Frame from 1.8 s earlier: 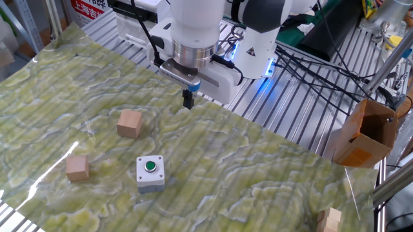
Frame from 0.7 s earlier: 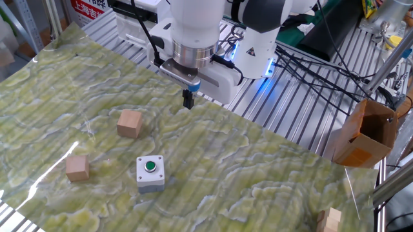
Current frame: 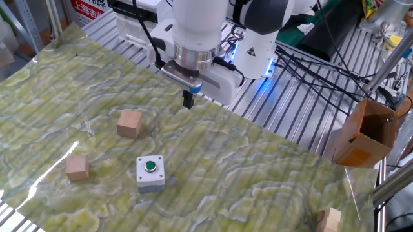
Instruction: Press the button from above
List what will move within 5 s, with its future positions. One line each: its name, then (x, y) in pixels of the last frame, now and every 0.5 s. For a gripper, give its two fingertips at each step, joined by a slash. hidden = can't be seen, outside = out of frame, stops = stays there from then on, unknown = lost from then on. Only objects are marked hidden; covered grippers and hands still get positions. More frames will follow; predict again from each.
gripper: (188, 106)/(188, 106) (188, 101)/(188, 101) (175, 95)/(175, 95) (163, 95)/(163, 95) (153, 112)/(153, 112) (150, 122)/(150, 122) (152, 121)/(152, 121) (154, 119)/(154, 119) (153, 121)/(153, 121) (151, 132)/(151, 132) (153, 146)/(153, 146)

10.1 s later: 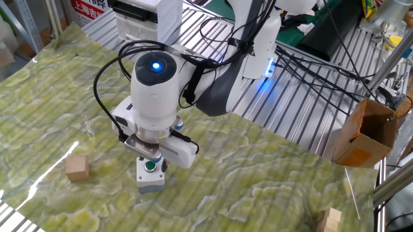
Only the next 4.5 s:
gripper: (153, 165)/(153, 165) (153, 165)/(153, 165) (141, 159)/(168, 174) (142, 159)/(169, 174) (149, 160)/(176, 176) (150, 162)/(177, 178) (153, 166)/(179, 182) (151, 169)/(177, 185) (151, 168)/(177, 184) (151, 155)/(178, 171)

